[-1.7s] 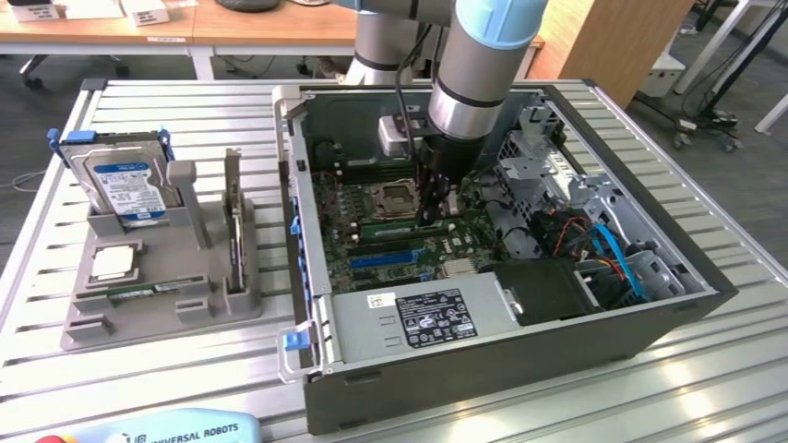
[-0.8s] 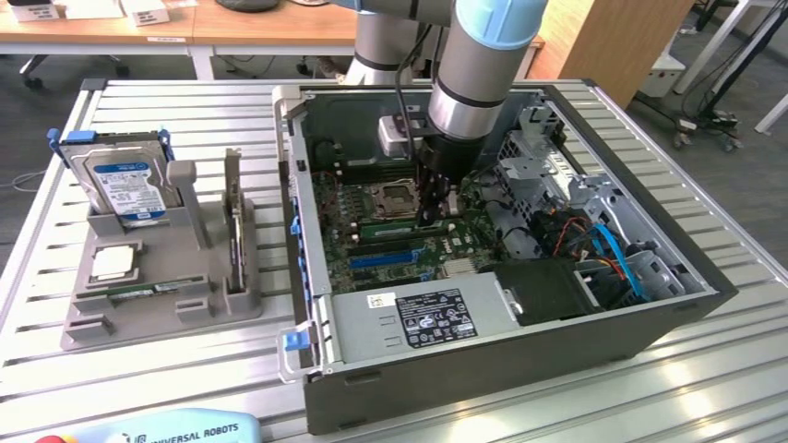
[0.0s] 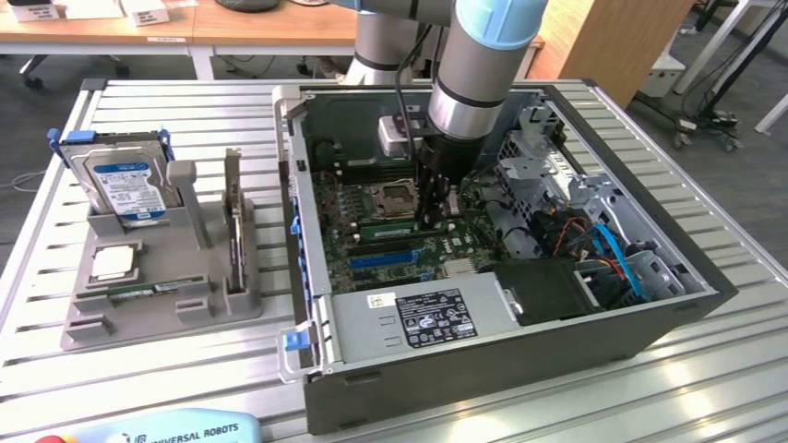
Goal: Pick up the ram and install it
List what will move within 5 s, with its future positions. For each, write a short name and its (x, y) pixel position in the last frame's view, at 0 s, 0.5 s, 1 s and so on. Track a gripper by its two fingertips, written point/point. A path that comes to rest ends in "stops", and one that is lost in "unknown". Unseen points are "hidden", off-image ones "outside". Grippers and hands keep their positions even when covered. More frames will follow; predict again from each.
gripper: (422, 218)/(425, 226) (423, 218)/(425, 226) (423, 215)/(426, 223) (425, 210)/(428, 218) (426, 203)/(430, 211) (428, 197)/(431, 206) (429, 194)/(432, 202) stops

